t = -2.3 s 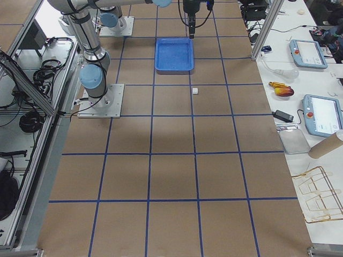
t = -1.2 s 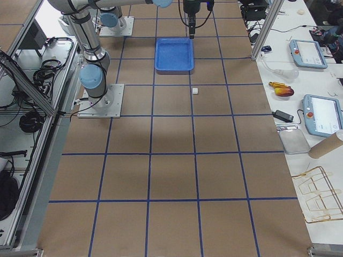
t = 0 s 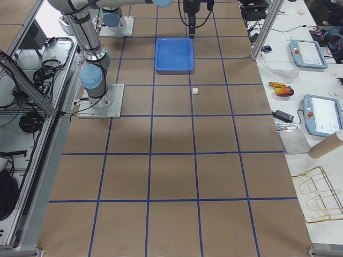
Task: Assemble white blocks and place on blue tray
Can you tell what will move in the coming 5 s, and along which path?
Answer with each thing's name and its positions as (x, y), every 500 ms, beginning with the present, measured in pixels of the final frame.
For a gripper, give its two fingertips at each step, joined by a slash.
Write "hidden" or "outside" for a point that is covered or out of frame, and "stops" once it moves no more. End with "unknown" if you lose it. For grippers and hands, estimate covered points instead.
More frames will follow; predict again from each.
white block: (195, 91) (195, 91) (195, 91) (195, 91) (195, 91) (195, 91) (195, 91) (195, 91) (195, 91) (194, 89) (193, 80)
white block: hidden hidden hidden hidden hidden hidden hidden (190, 25) (191, 29) (190, 34) (183, 44)
robot's left gripper: outside outside/(192, 6) (193, 10)/(192, 16) (191, 16)/(190, 22) (189, 21)/(188, 27) (189, 22)/(189, 27) (189, 23)/(189, 27) (190, 22)/(189, 25) (192, 24)/(192, 26) (190, 33)/(190, 36) (181, 44)/(182, 47)
robot's right gripper: (191, 27)/(192, 38) (191, 28)/(192, 39) (187, 34)/(197, 43) (181, 48)/(195, 55) (181, 68)/(195, 72) (187, 84)/(201, 86) (189, 89)/(203, 90) (188, 90)/(202, 91) (189, 91)/(200, 91) (192, 90)/(198, 90) (190, 79)/(195, 79)

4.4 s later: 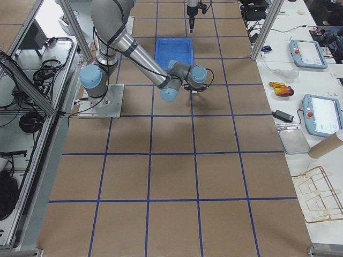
white block: (195, 91) (193, 82) (189, 70) (187, 63) (184, 57) (183, 53) (184, 54) (182, 55) (180, 56) stops
white block: (191, 32) (184, 43) hidden hidden hidden (178, 54) (178, 54) hidden hidden hidden hidden
robot's left gripper: (191, 31)/(191, 33) (183, 43)/(183, 45) (179, 49)/(180, 52) (179, 52)/(179, 55) (182, 45)/(183, 52) (185, 41)/(186, 46) (184, 46)/(184, 46) (182, 48)/(183, 48) (180, 49)/(180, 49) stops
robot's right gripper: (192, 90)/(197, 90) (191, 81)/(196, 82) (186, 68)/(192, 69) (180, 59)/(185, 59) (179, 53)/(184, 54) (181, 54)/(186, 54) (182, 54)/(186, 55) (179, 56)/(184, 56) (178, 56)/(183, 56) stops

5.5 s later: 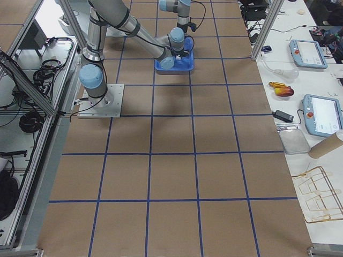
robot's left gripper: (180, 50)/(180, 50) (180, 50)/(180, 50) (180, 50)/(180, 50) (180, 50)/(180, 50) (180, 50)/(180, 50) (180, 50)/(180, 50) (180, 51)/(180, 51) (180, 51)/(180, 51) (183, 46)/(183, 46) (190, 29)/(190, 29) (191, 0)/(191, 3)
robot's right gripper: (176, 57)/(181, 57) (176, 57)/(180, 57) (176, 57)/(181, 57) (176, 56)/(180, 57) (172, 55)/(183, 56) (172, 53)/(184, 54) (174, 48)/(187, 49) (181, 37)/(194, 40) (184, 24)/(199, 30) (181, 24)/(193, 32) (185, 25)/(191, 35)

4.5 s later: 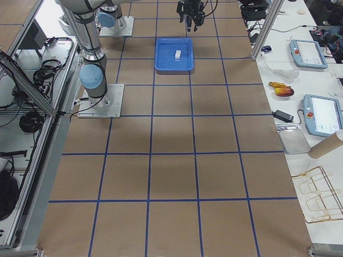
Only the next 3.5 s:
robot's left gripper: (190, 26)/(190, 27) outside/(190, 1) outside stops
robot's right gripper: (181, 25)/(193, 33) (186, 25)/(192, 34) (193, 26)/(199, 34) stops

